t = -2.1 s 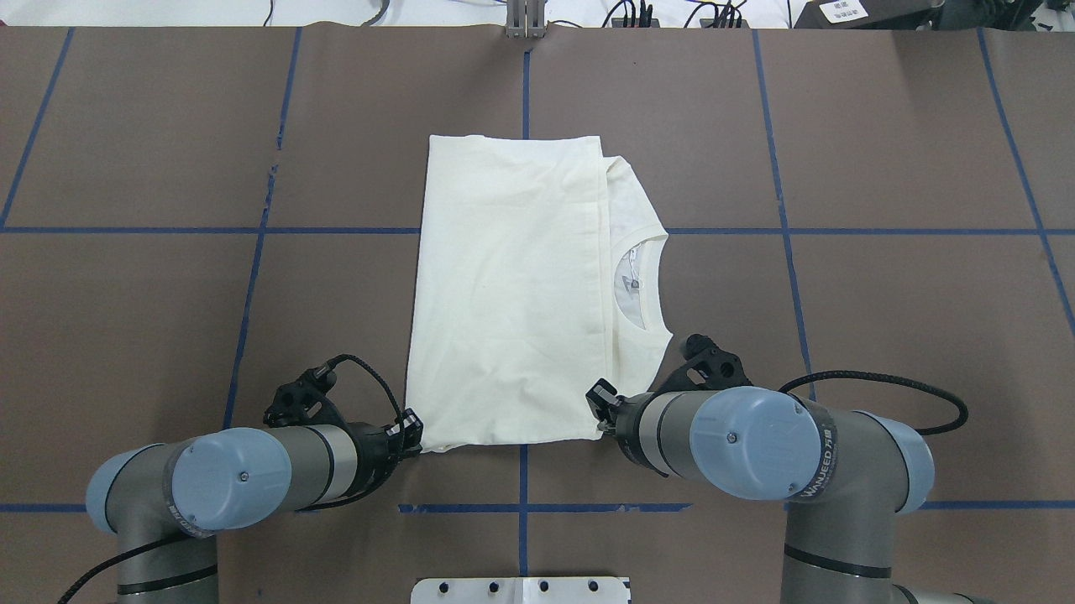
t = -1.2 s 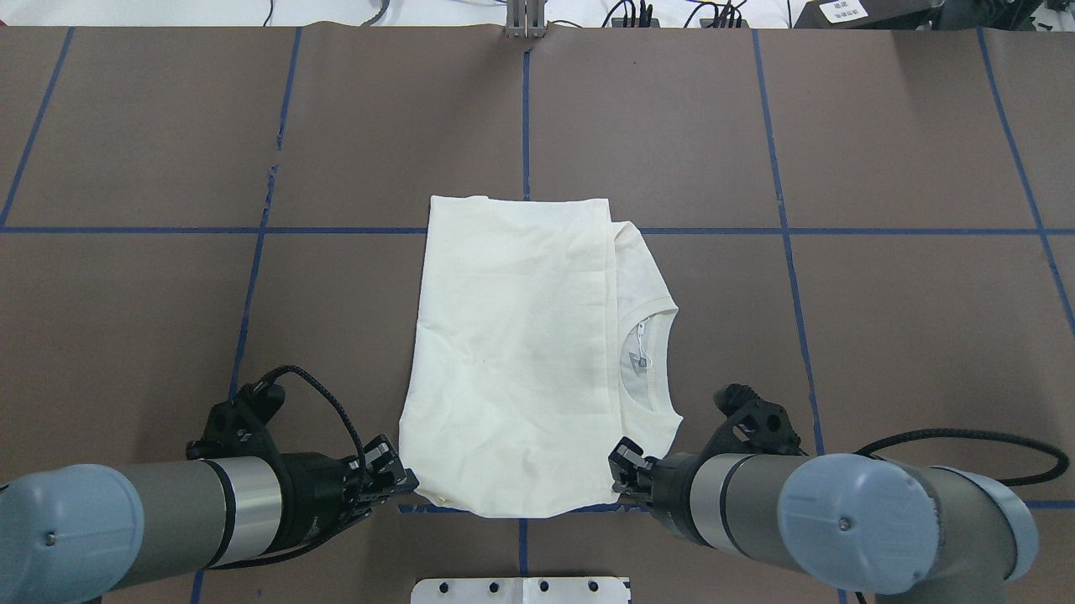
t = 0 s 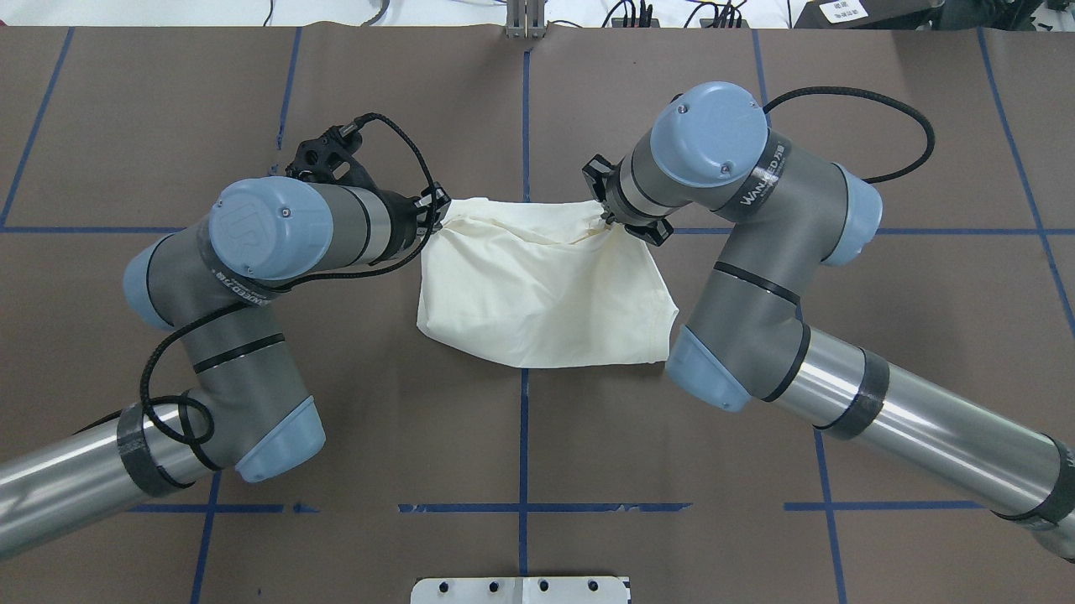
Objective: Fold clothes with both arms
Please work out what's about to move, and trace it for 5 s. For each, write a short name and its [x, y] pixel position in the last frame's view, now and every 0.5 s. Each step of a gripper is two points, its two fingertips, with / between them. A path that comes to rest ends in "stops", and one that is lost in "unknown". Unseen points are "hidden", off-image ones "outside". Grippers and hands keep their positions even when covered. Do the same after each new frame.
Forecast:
robot's left gripper: [435, 225]/[437, 224] [440, 210]/[441, 209] [432, 184]/[435, 183] [394, 208]/[401, 203] [417, 259]/[417, 258] [438, 281]/[438, 280] [450, 277]/[451, 277] [455, 326]/[455, 326] [448, 362]/[448, 362] [449, 358]/[449, 358] [462, 313]/[462, 313]
robot's right gripper: [608, 217]/[610, 218] [601, 209]/[602, 210] [605, 205]/[607, 206] [606, 203]/[607, 204] [606, 202]/[608, 203] [606, 202]/[607, 203] [605, 200]/[606, 202] stops

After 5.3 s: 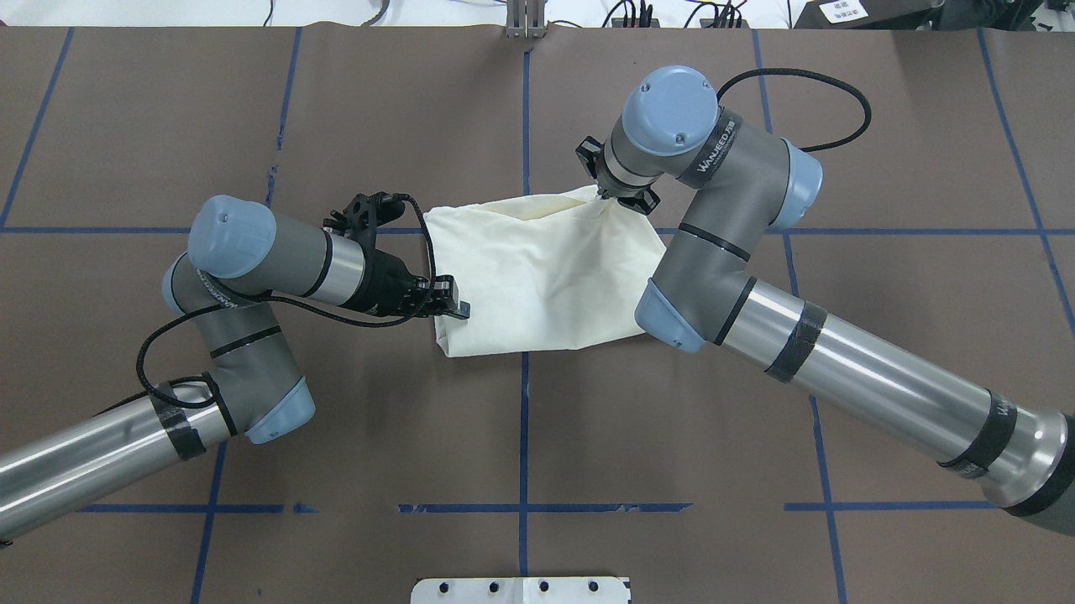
robot's left gripper: [469, 312]/[470, 312] [453, 325]/[453, 325] [431, 332]/[432, 332] [381, 297]/[382, 297] [352, 260]/[352, 260] [351, 258]/[351, 258] [349, 251]/[350, 251] [287, 210]/[287, 210] [84, 173]/[85, 173] outside outside
robot's right gripper: [604, 192]/[606, 193] [604, 191]/[605, 192] [602, 185]/[610, 192] [584, 167]/[623, 198] [567, 254]/[595, 271] [566, 240]/[566, 240] [569, 170]/[569, 170] [654, 116]/[654, 116] [881, 117]/[881, 117] outside outside

